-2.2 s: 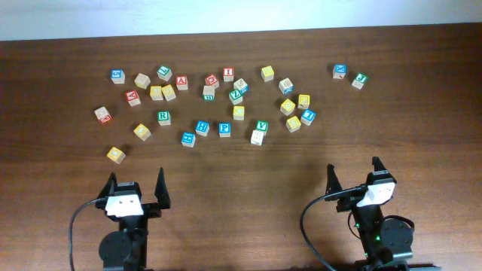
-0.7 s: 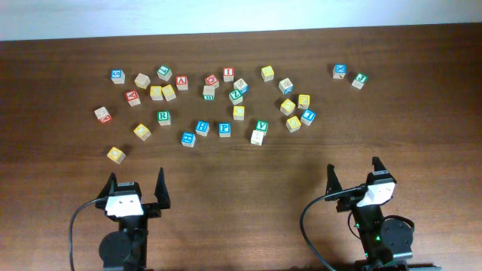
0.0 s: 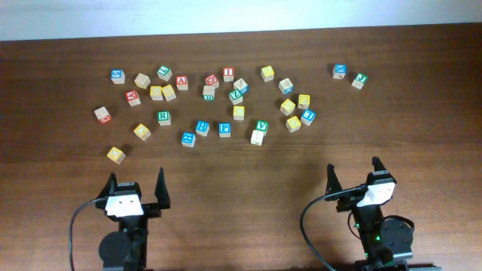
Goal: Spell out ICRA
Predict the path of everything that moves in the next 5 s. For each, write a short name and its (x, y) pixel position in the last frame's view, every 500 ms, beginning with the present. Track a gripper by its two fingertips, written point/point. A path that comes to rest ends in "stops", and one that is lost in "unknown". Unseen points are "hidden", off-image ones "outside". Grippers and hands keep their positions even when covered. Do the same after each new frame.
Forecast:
robot's left gripper: (116, 175)/(157, 170) (116, 175)/(157, 170) (132, 159)/(176, 169) (105, 163)/(160, 181) (123, 131)/(170, 145) (160, 121)/(196, 144) (175, 129)/(214, 137) (162, 148)/(201, 146) (168, 152)/(206, 148) (170, 144)/(208, 141) (165, 132)/(203, 129)

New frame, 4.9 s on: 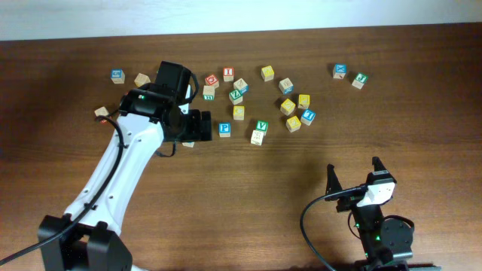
robot's left gripper: (170, 135)/(207, 132) (159, 125)/(198, 123) (153, 119)/(191, 114) (120, 131)/(157, 120) (133, 137)/(168, 127) (156, 134)/(191, 128) (171, 141)/(206, 140) (169, 147)/(206, 145) (164, 163)/(201, 161) (166, 169)/(203, 165) (168, 173)/(204, 164)

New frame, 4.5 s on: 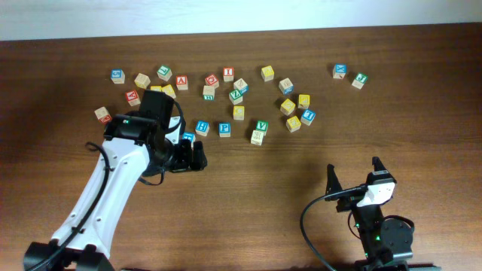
robot's left gripper: (166, 169)/(203, 165) (168, 173)/(204, 164) (163, 158)/(198, 150) (151, 150)/(187, 143) (151, 130)/(187, 122) (135, 128)/(172, 119) (110, 144)/(146, 129) (111, 150)/(147, 135) (129, 149)/(163, 133) (159, 135)/(193, 129) (149, 137)/(186, 134)

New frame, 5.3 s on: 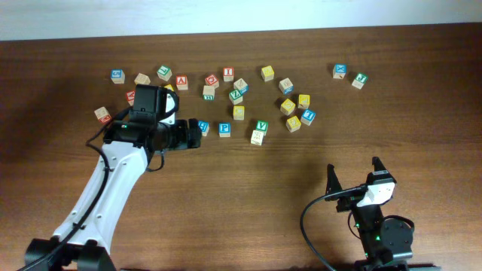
robot's left gripper: (162, 137)/(197, 134) (175, 107)/(210, 106) (176, 117)/(210, 116) (174, 89)/(209, 88) (175, 47)/(213, 46) (212, 60)/(241, 56) (217, 69)/(239, 67) (211, 70)/(235, 68) (221, 62)/(242, 61) (223, 67)/(241, 65) (222, 69)/(237, 67)

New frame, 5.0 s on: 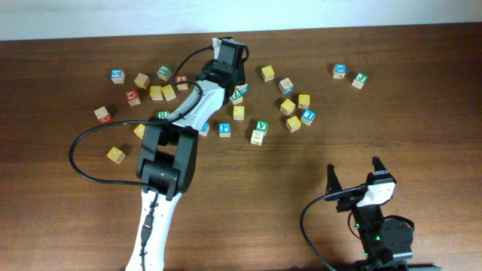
red letter I block: hidden hidden hidden hidden (191, 141) (198, 165) (204, 175) stops
robot's left gripper: (222, 69)/(237, 67) (226, 69)/(233, 68) (225, 70)/(231, 69) (205, 67)/(211, 66) (186, 133)/(193, 132) (195, 167)/(200, 166) (199, 173)/(208, 171) (195, 177)/(211, 174) (157, 116)/(189, 106) (139, 118)/(172, 104) (169, 133)/(200, 128)

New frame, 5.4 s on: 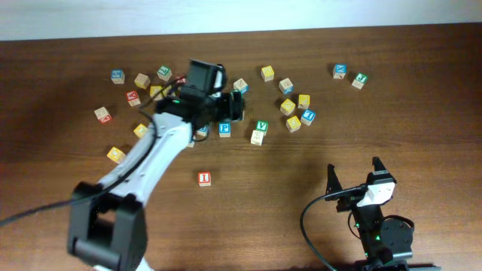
yellow letter C block: (239, 113) hidden hidden hidden hidden hidden hidden (220, 177) stops
robot's left gripper: (209, 106)/(241, 105) (229, 109)/(249, 107) (233, 109)/(242, 108) (233, 107)/(239, 107) (219, 168)/(226, 167) (214, 175)/(223, 173) (213, 169)/(227, 166) (140, 98)/(160, 88) (142, 102)/(172, 94) (152, 113)/(170, 109) (157, 117)/(171, 114)

